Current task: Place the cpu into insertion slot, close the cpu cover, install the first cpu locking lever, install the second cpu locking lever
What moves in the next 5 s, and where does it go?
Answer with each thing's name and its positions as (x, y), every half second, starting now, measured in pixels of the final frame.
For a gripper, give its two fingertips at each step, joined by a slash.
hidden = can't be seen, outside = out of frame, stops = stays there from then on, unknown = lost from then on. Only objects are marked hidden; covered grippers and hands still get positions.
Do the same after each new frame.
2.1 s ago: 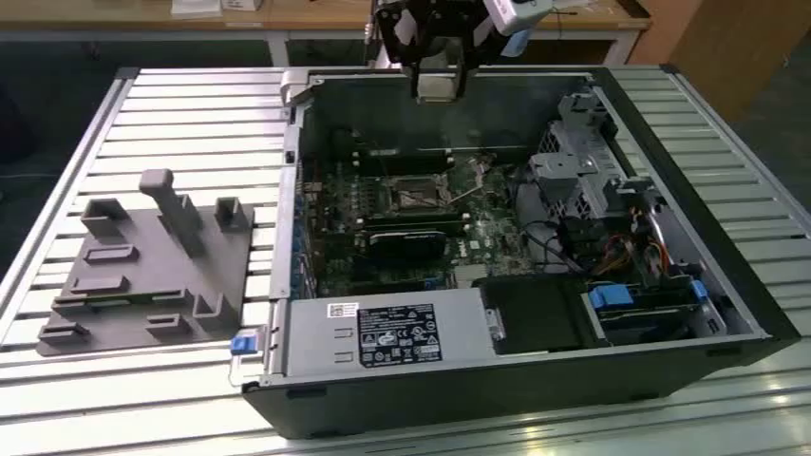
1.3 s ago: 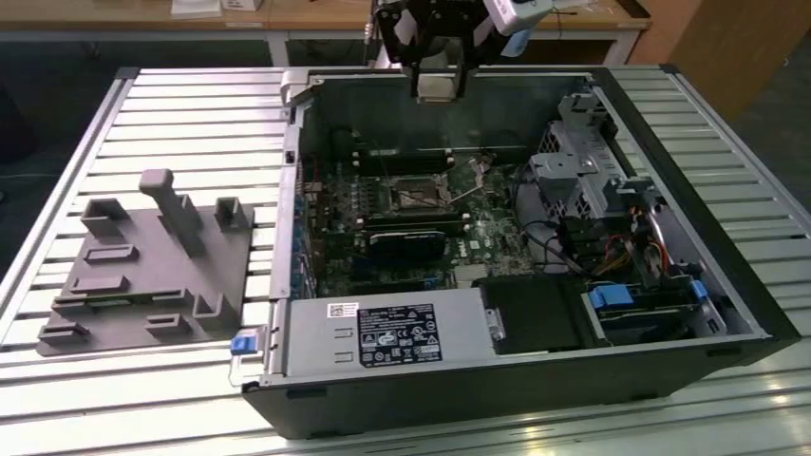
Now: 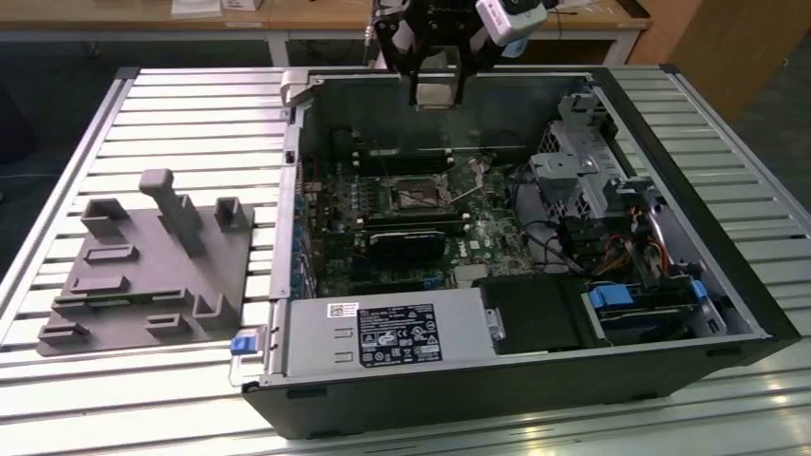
silver square CPU: (435, 95) (435, 99) (434, 103) (432, 108) (432, 110) (431, 112) (431, 115) (430, 118) (430, 120) (430, 124) (430, 127)
gripper: (453, 113)/(416, 114) (453, 117)/(416, 118) (452, 120)/(415, 122) (451, 123)/(415, 125) (450, 126)/(414, 128) (450, 128)/(414, 130) (449, 130)/(414, 132) (449, 132)/(413, 134) (448, 135)/(413, 137) stops

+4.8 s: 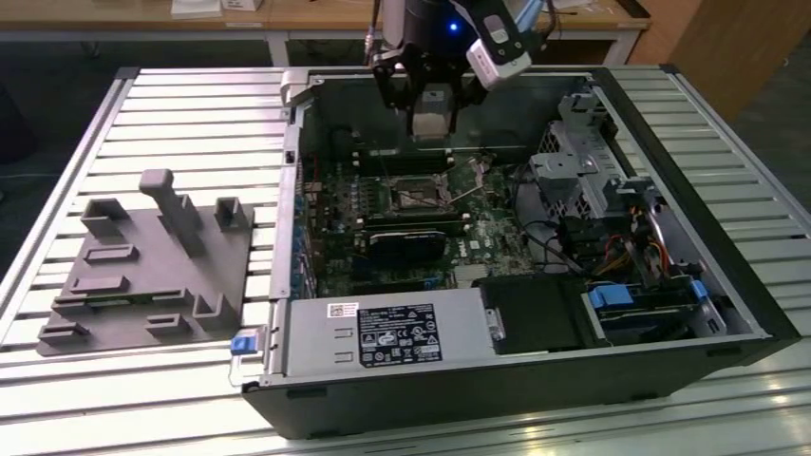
silver square CPU: (430, 125) (430, 129) (431, 133) (430, 137) (429, 141) (428, 144) (427, 147) (426, 150) (424, 154) stops
gripper: (447, 140)/(412, 142) (447, 143)/(413, 146) (448, 146)/(414, 149) (447, 149)/(413, 152) (445, 152)/(412, 156) (444, 155)/(411, 159) (443, 157)/(410, 161) (442, 159)/(409, 164) (440, 162)/(408, 166) (439, 165)/(407, 168) (440, 169)/(408, 171)

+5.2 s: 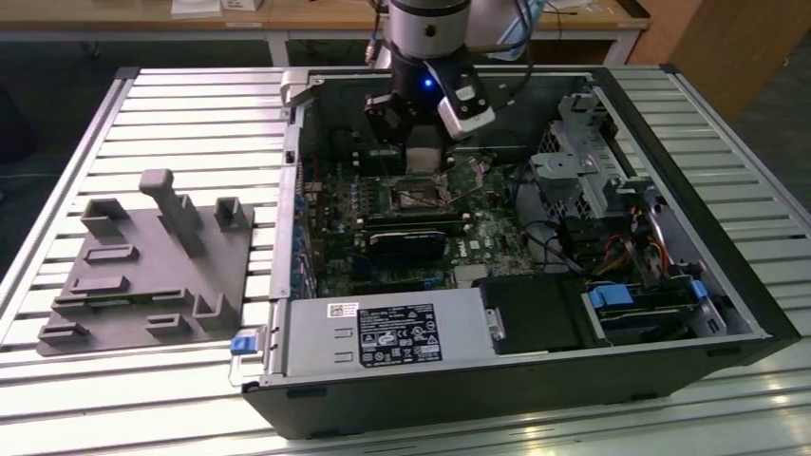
silver square CPU: (423, 161) (423, 163) (423, 164) (423, 166) (423, 168) (423, 170) (423, 171) (423, 174) stops
gripper: (440, 171)/(408, 171) (441, 174)/(409, 172) (441, 177)/(410, 173) (442, 180)/(411, 174) (442, 183)/(412, 175) (442, 186)/(413, 176) (442, 188)/(414, 177) (441, 191)/(415, 178) (440, 194)/(416, 179) stops

